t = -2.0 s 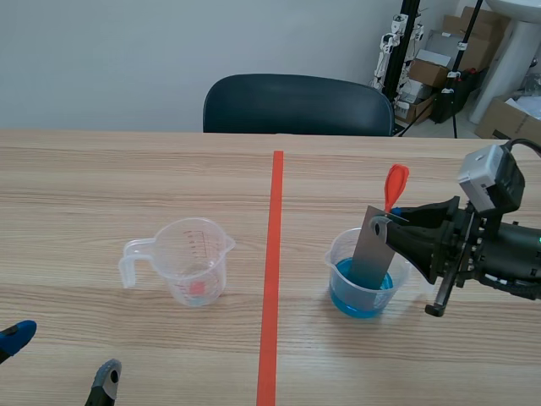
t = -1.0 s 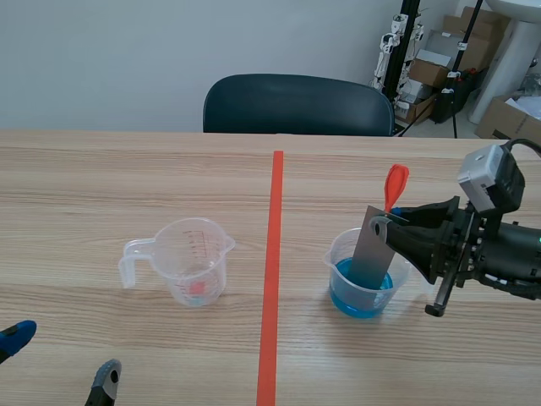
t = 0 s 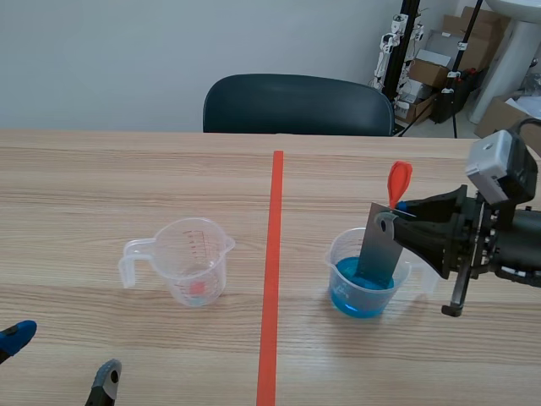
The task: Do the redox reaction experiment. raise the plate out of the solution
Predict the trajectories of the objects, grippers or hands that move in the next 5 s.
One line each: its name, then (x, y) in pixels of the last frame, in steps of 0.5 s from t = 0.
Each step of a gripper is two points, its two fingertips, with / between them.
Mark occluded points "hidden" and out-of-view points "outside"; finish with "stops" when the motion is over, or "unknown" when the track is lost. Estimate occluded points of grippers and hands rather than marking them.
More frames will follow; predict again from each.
metal plate with red clip: (383, 233) (384, 217) (393, 190) (406, 166) (422, 146) (431, 128) (429, 115) (428, 101) (426, 97) (424, 101) (423, 102)
robot's left gripper: (35, 333)/(108, 367) (35, 334)/(107, 371) (14, 333)/(86, 376) outside/(25, 396) outside outside outside outside (41, 140)/(41, 140) (113, 126)/(113, 126) (213, 135)/(213, 135)
robot's right gripper: (387, 213)/(387, 212) (388, 195)/(388, 194) (400, 161)/(400, 160) (426, 126)/(426, 126) (443, 104)/(443, 103) (454, 76)/(454, 76) (441, 67)/(441, 67) (442, 52)/(442, 52) (439, 56)/(439, 56) (435, 61)/(436, 61) (435, 61)/(436, 61)

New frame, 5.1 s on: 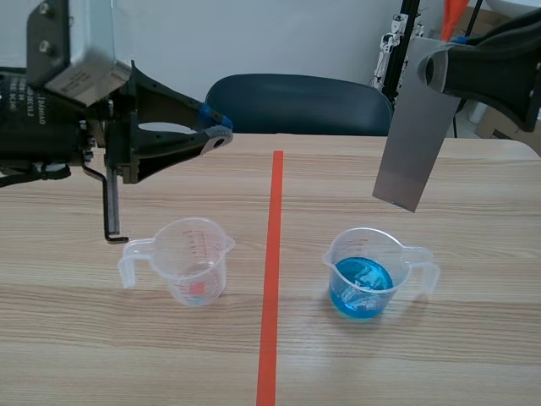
robot's left gripper: (224, 136)/(224, 136) (267, 147)/(267, 147) (286, 142)/(286, 142) (315, 156)/(315, 156) stops

